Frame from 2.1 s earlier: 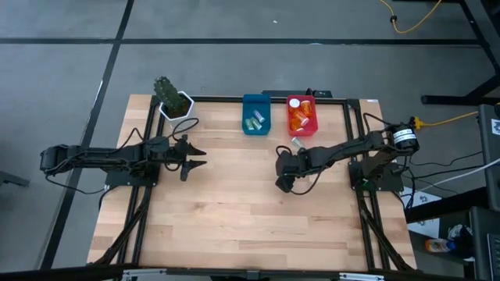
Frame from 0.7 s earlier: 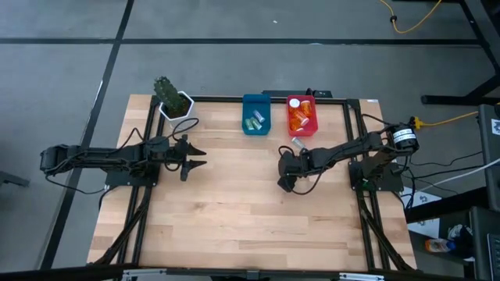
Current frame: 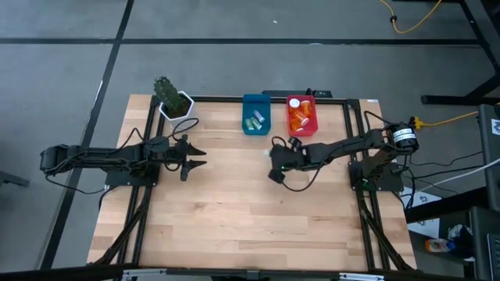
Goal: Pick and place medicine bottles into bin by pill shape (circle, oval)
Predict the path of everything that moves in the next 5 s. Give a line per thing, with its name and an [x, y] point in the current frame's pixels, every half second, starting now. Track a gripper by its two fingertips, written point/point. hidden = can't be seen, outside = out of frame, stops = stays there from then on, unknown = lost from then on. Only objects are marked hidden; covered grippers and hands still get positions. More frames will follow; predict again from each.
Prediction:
small clear medicine bottle: [270, 155] [259, 126] stops
small clear medicine bottle: [298, 144] hidden hidden hidden hidden [298, 144] [298, 144] [298, 144] [298, 144] [298, 144] [278, 140]
robot's right gripper: [275, 159]/[277, 156] [259, 128]/[262, 125] [257, 120]/[261, 117] [256, 120]/[263, 115] [281, 132]/[288, 125] [303, 151]/[310, 144] [302, 158]/[308, 152] [300, 148]/[307, 144] [298, 148]/[305, 143] [296, 150]/[300, 147] [281, 155]/[284, 152]

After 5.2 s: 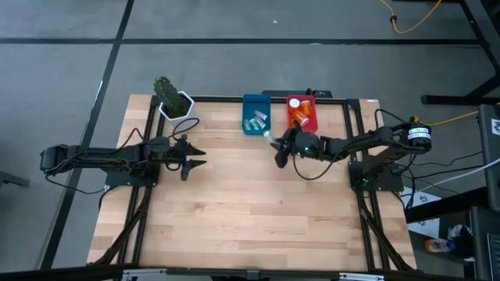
small clear medicine bottle: [270, 138] [259, 119] [253, 117] [252, 120] stops
robot's left gripper: [206, 155]/[207, 162] [206, 153]/[207, 161] [201, 140]/[204, 146] [203, 138]/[206, 145] [203, 138]/[206, 145] [207, 148]/[208, 156] stops
robot's right gripper: [271, 145]/[274, 142] [261, 125]/[264, 121] [253, 123]/[256, 120] [254, 123]/[258, 119] [253, 126]/[256, 121] [253, 149]/[255, 144] [277, 165]/[278, 160] [294, 168]/[294, 164] [302, 168]/[302, 164] [307, 163]/[307, 159] [311, 162]/[311, 157]

